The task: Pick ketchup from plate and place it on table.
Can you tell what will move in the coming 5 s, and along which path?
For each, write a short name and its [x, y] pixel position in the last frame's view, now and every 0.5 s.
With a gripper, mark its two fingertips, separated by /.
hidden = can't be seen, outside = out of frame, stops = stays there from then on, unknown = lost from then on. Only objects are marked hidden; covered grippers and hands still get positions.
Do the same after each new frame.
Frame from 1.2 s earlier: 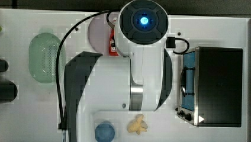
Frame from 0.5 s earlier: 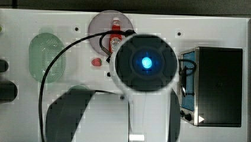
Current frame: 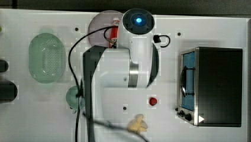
red ketchup bottle: [115, 37] [115, 37] hidden hidden [109, 35] [109, 33] [109, 32] [111, 26] [119, 26] [133, 39] [130, 61]
gripper: [137, 67]/[118, 58] [128, 64]/[111, 60] [126, 49]/[108, 47] [127, 49]/[111, 48] [127, 49]/[111, 48] [124, 46]/[112, 45] [125, 46]/[114, 45] [127, 42]/[114, 41] [138, 41]/[123, 38] [146, 65]/[131, 60] [141, 81]/[129, 76]

